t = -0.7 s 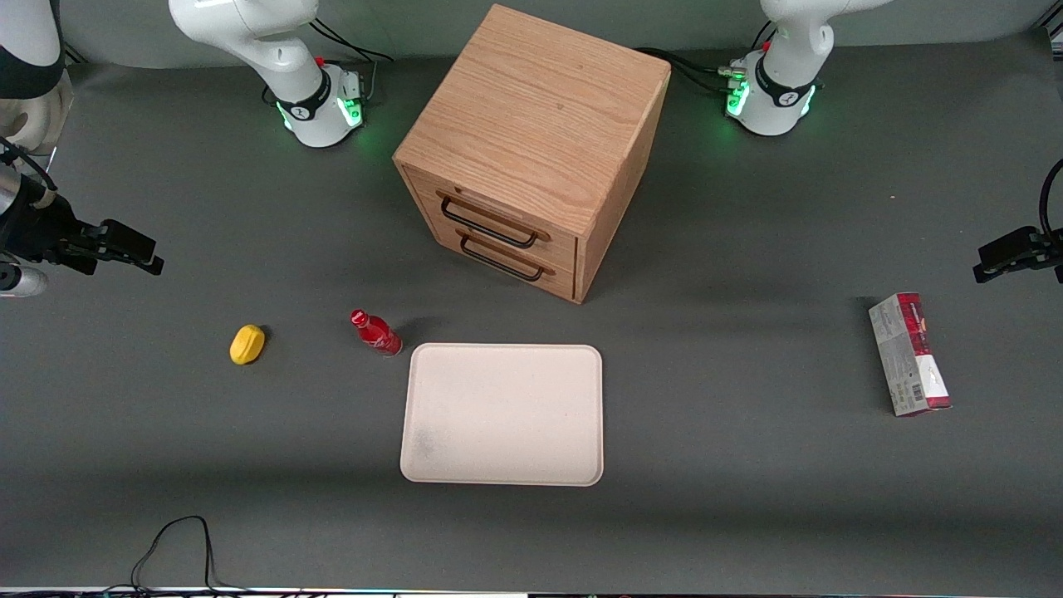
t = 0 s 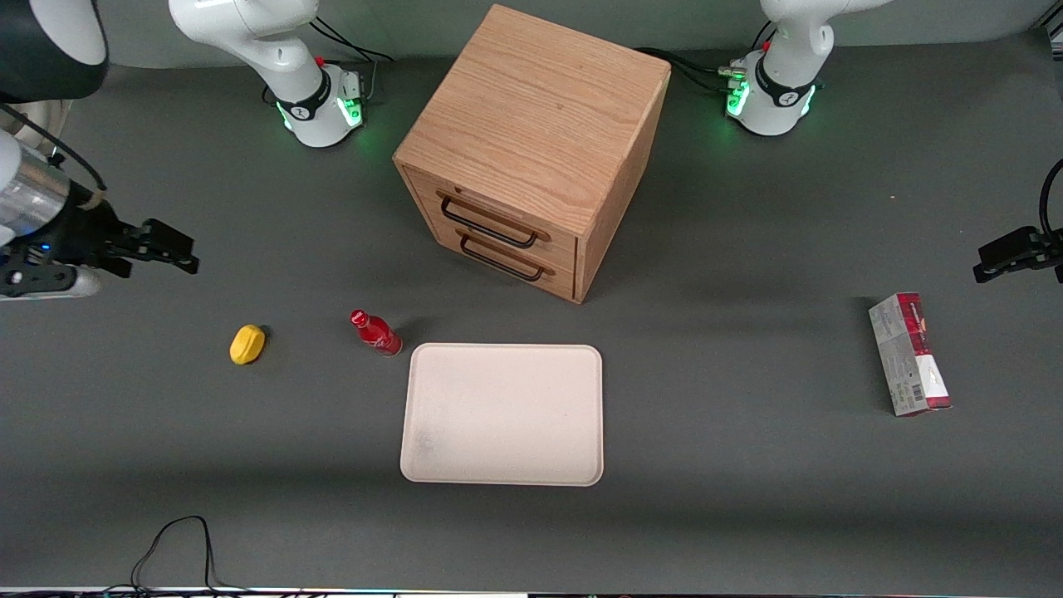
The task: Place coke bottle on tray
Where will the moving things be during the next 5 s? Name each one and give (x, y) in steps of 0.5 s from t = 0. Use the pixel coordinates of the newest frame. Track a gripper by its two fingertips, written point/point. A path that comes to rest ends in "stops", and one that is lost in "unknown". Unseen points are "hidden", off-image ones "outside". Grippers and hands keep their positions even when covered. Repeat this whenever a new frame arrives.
red coke bottle: (377, 332) (377, 332) (377, 332) (377, 332) (377, 332) (362, 335) (325, 341) (305, 362) (371, 420) (411, 445) (421, 453)
gripper: (132, 272)/(194, 269) (262, 323)/(316, 318) (328, 332)/(375, 326) (335, 330)/(378, 324) (356, 331)/(373, 329) (355, 335)/(371, 333) (297, 338)/(317, 336) (248, 351)/(271, 350) (341, 420)/(361, 419) (395, 451)/(413, 449) (389, 457)/(423, 453)

